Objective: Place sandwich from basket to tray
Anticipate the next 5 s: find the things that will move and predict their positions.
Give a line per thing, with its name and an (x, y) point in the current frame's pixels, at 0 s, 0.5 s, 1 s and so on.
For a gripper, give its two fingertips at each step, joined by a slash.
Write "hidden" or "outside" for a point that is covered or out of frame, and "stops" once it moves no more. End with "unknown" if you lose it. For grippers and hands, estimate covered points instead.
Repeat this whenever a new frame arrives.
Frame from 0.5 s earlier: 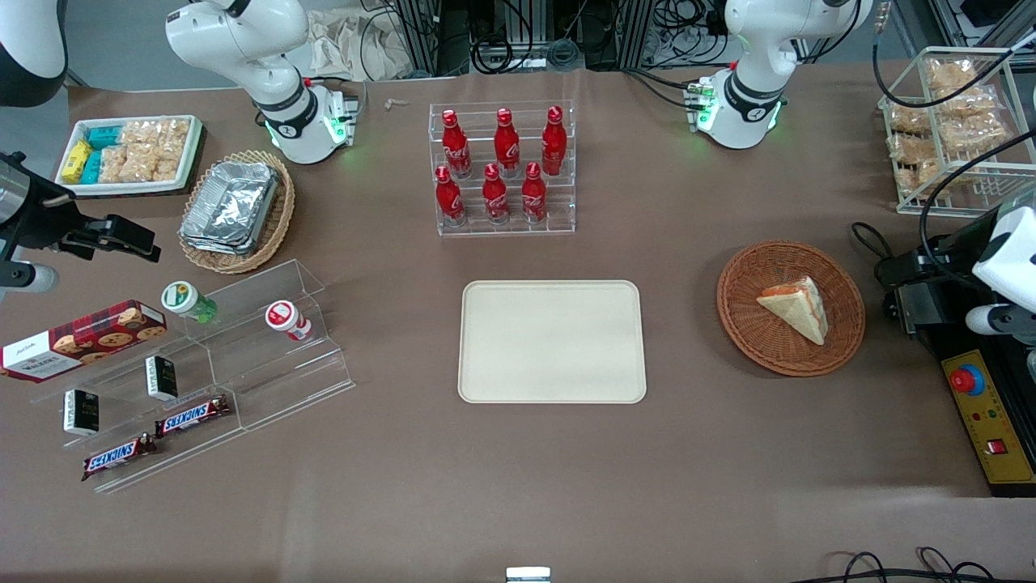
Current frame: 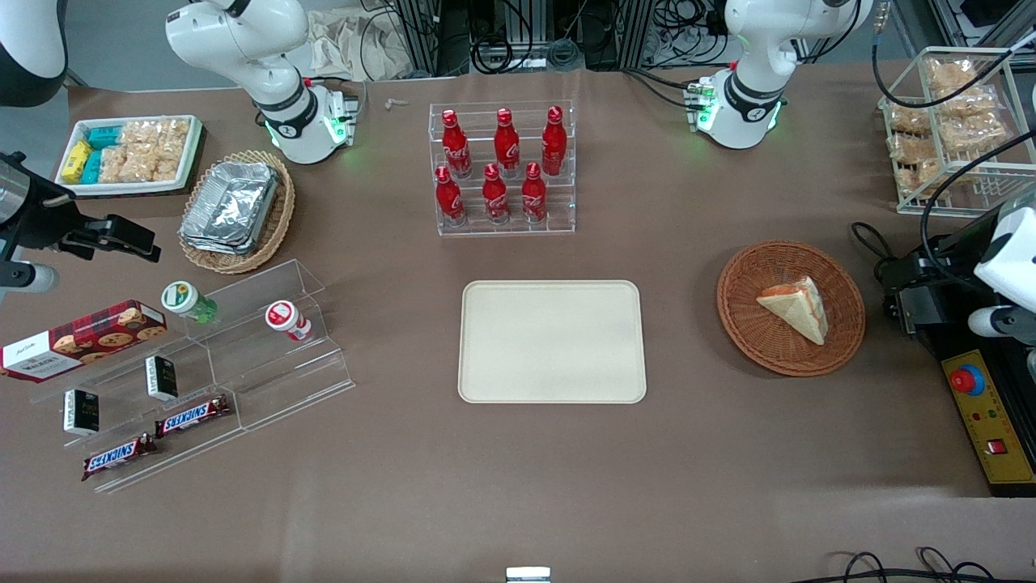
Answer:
triangular sandwich: (796, 306) (796, 306) (796, 306) (796, 306) (796, 306) (796, 306) (795, 308) (793, 311) (809, 305) (822, 298) (753, 296)
gripper: (888, 290)/(957, 285) (872, 279)/(937, 271) (843, 256)/(901, 245) (810, 273)/(854, 255) (802, 295)/(840, 271) (794, 312)/(825, 283) (793, 307)/(814, 287) (793, 305)/(799, 298) (815, 296)/(821, 291) (834, 283)/(842, 279) (759, 279)/(767, 276)

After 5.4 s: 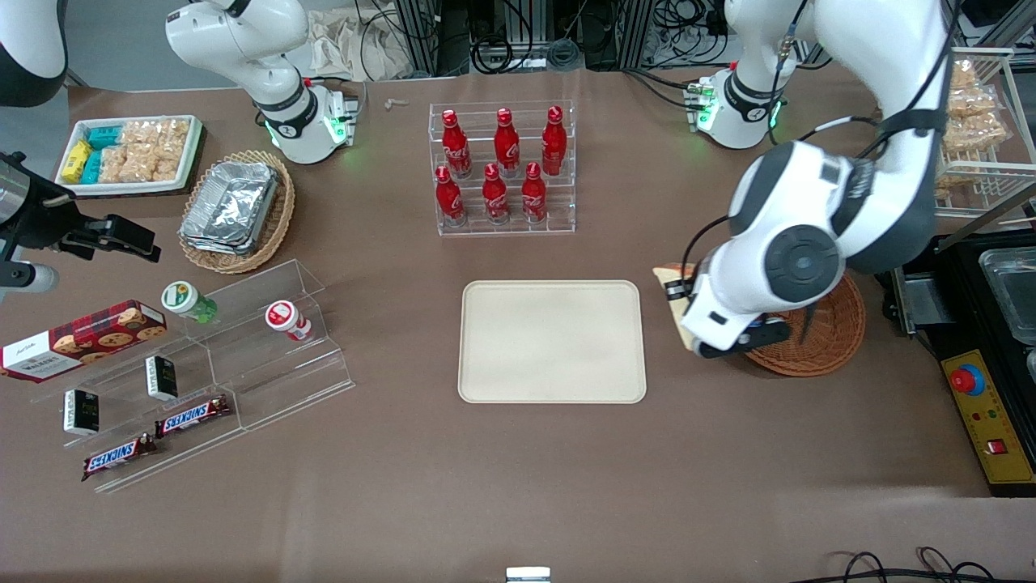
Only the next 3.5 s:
triangular sandwich: (686, 301) (654, 308) hidden hidden hidden (612, 343) stops
gripper: (691, 289)/(700, 286) (646, 297)/(654, 295) (618, 317)/(626, 316) (619, 326)/(626, 325) (615, 328)/(632, 327) (634, 344)/(681, 338) (716, 332)/(769, 317) (793, 315)/(854, 305)

